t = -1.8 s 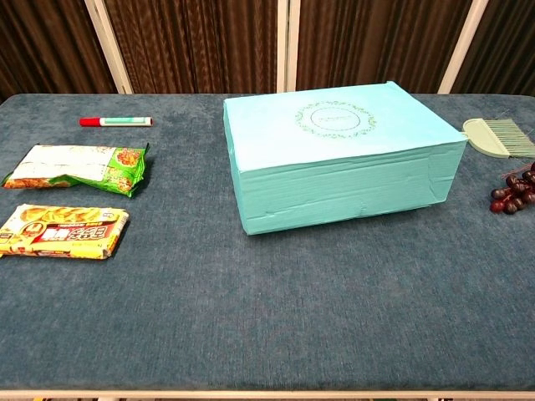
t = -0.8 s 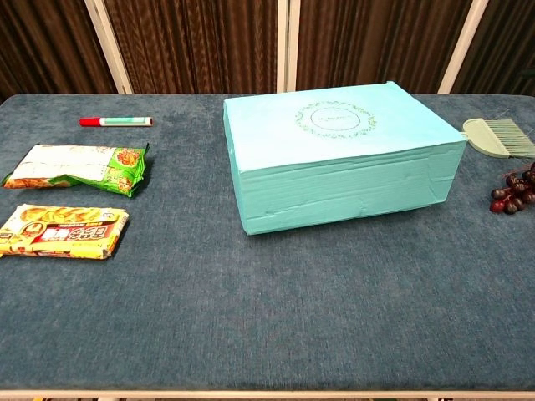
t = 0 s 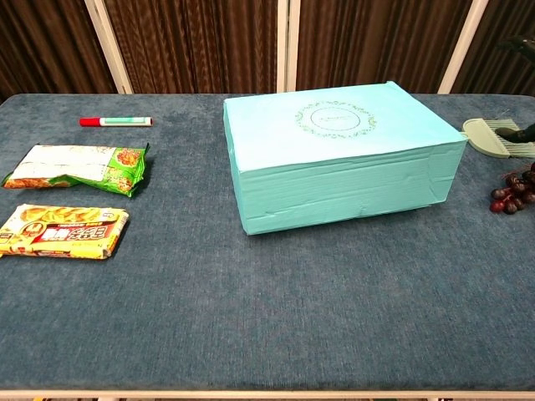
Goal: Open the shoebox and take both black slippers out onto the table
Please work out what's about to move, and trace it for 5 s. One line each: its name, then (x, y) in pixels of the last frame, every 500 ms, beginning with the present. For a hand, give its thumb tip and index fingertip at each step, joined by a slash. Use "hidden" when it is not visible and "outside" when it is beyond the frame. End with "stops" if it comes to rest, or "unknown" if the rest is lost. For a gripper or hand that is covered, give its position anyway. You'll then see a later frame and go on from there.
light blue shoebox: (339, 156) (339, 156) (325, 157) (310, 158) (307, 159) (306, 159) (306, 159) (303, 159) (299, 158) (301, 145) (311, 125)
five-fingered robot hand: (496, 131)/(498, 45) (461, 145)/(444, 62) (438, 165)/(414, 75) (424, 176)/(402, 80) (426, 177)/(395, 90) (422, 174)/(384, 93) (412, 172)/(374, 91) (410, 170)/(378, 102) (407, 164)/(390, 117) (414, 157)/(401, 105) (428, 125)/(426, 99)

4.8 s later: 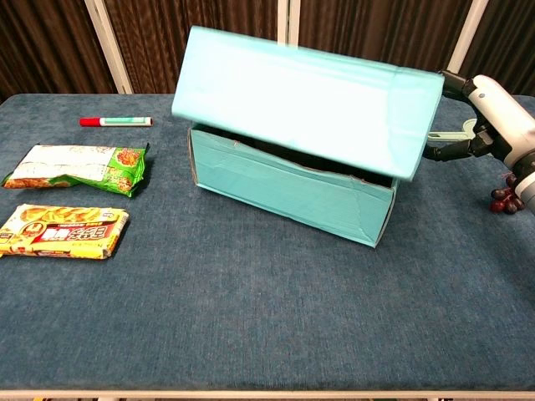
light blue shoebox: (303, 133) (324, 113) (331, 115) (339, 126) (329, 148) stops
black slipper: hidden (308, 138) (311, 139) (317, 143) stops
five-fingered robot hand: (420, 150)/(410, 94) (441, 88)/(450, 106) (446, 53)/(443, 92) (493, 7)/(476, 75) outside (452, 9)/(468, 0) (337, 106)/(334, 79) (283, 133)/(273, 102) (268, 136)/(259, 104) (262, 142)/(255, 107) (260, 151)/(256, 115)

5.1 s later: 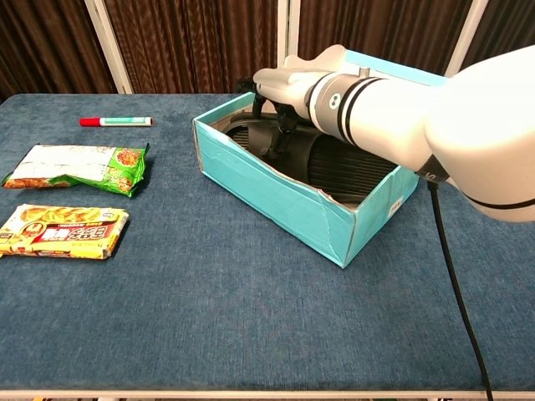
black slipper: (313, 162) (313, 160) (310, 156) (308, 148) (288, 93) (237, 47) (143, 47) (110, 85) (130, 134) (157, 166) (170, 175)
five-fingered robot hand: (259, 153)/(256, 116) (257, 154)/(259, 119) (257, 145)/(258, 114) (258, 132)/(260, 102) (252, 62)/(260, 32) (203, 12)/(217, 0) (93, 0)/(103, 0) (58, 34)/(61, 20) (88, 91)/(85, 53) (121, 86)/(127, 28) (204, 90)/(210, 31)

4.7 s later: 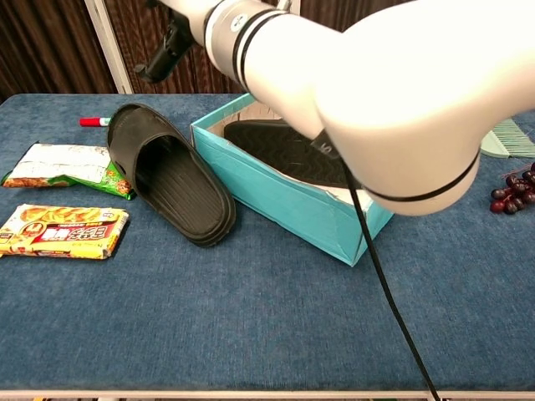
black slipper: (315, 151) (315, 151) (315, 151) (315, 151) (315, 151) (315, 151) (315, 151) (314, 152) (309, 152) (303, 135) (307, 111)
five-fingered robot hand: (136, 69)/(147, 3) (250, 103)/(253, 49) (320, 136)/(319, 91) (309, 150)/(311, 109) (286, 148)/(290, 108) (274, 148)/(280, 114) (261, 147)/(270, 116) (258, 145)/(260, 117) (260, 139)/(252, 115) (261, 110)/(253, 83) (271, 80)/(263, 48)

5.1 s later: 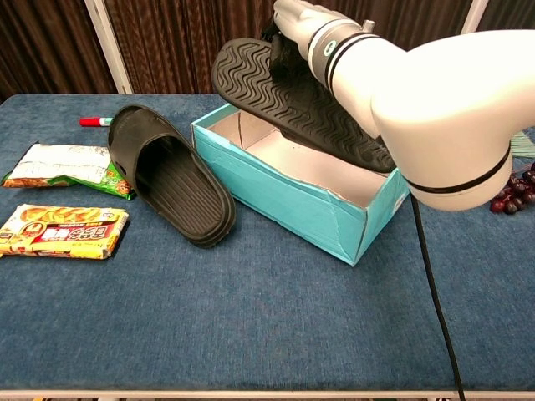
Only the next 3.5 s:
black slipper: (308, 106) (316, 64) (404, 44) (494, 78) (513, 137) (511, 170) (508, 188) (507, 191)
five-fingered robot hand: (273, 74)/(265, 41) (283, 25)/(273, 12) (369, 2)/(359, 0) (464, 39)/(453, 10) (495, 92)/(479, 58) (506, 125)/(481, 92) (495, 104)/(486, 64) (494, 39)/(499, 11)

